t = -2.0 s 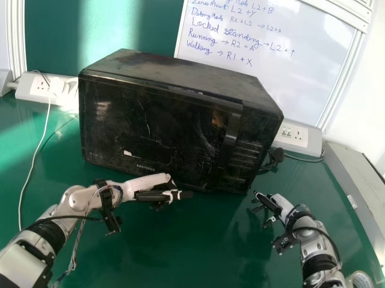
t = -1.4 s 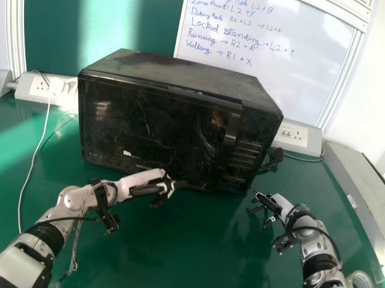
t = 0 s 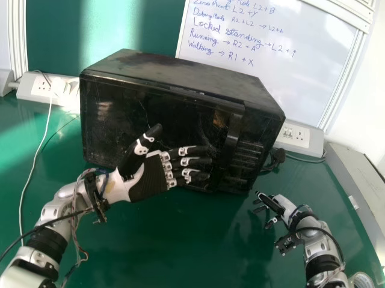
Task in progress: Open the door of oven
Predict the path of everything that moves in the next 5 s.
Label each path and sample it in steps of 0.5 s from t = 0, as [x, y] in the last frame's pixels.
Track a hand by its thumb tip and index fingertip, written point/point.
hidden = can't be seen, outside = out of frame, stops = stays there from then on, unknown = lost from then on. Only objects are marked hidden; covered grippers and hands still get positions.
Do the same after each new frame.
left robot hand: [161, 126]/[209, 149] [154, 116]/[203, 137] [147, 106]/[198, 125] [152, 106]/[196, 124] [164, 112]/[197, 130] [175, 116]/[199, 135] [187, 115]/[208, 134] [198, 113]/[217, 134] [209, 118]/[221, 138] [216, 119]/[225, 138] [220, 118]/[229, 138]

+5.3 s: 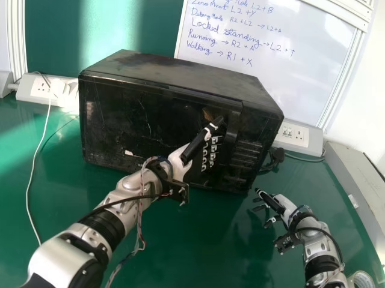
black microwave oven door: [156, 132] [158, 132] [158, 134] [160, 136] [161, 137] [162, 138] [164, 139] [162, 138] [160, 137] [157, 137] [152, 137]
left robot hand: [222, 118]/[230, 138] [226, 119]/[234, 140] [230, 125]/[237, 148] [235, 128]/[242, 156] [239, 130]/[246, 163] [241, 132]/[246, 169] [244, 133]/[244, 172] [245, 133]/[241, 172] [246, 133]/[236, 172] [243, 136]/[232, 173] [238, 138]/[225, 175]

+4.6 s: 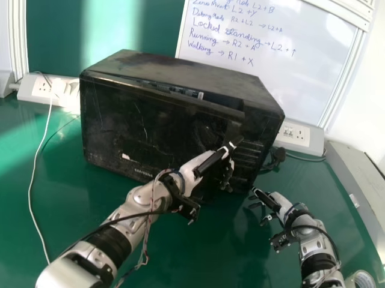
black microwave oven door: [156, 137] [151, 137] [146, 140] [142, 143] [140, 147] [138, 150] [134, 152] [122, 152] [114, 152] [108, 151] [99, 148]
left robot hand: [242, 137]/[230, 173] [236, 139]/[224, 176] [226, 144]/[214, 182] [215, 150]/[204, 189] [205, 157]/[194, 199] [198, 162]/[188, 205] [185, 167]/[177, 209] [167, 162]/[160, 210] [153, 159]/[145, 211] [139, 155]/[130, 213] [109, 144]/[103, 206]
right robot hand: [253, 188]/[248, 199] [251, 187]/[247, 197] [248, 185]/[245, 196] [246, 184]/[244, 196] stops

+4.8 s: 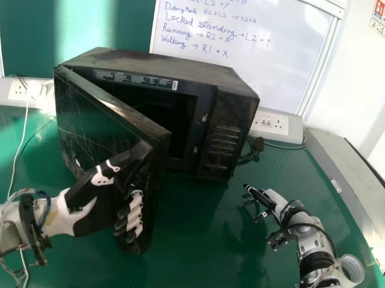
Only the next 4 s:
black microwave oven door: [105, 151] [91, 145] [76, 141] [57, 138] [33, 134] [6, 132] [6, 131] [7, 133] [11, 138]
left robot hand: [130, 154]/[121, 214] [78, 130]/[76, 194] [35, 113]/[39, 181] outside outside outside outside outside outside
right robot hand: [244, 185]/[242, 196] [247, 190]/[245, 201] [248, 193]/[247, 203] [248, 192]/[246, 203] [248, 191]/[244, 203] [247, 193]/[247, 203] [250, 192]/[249, 203] [247, 191]/[249, 204] [245, 191]/[249, 206]

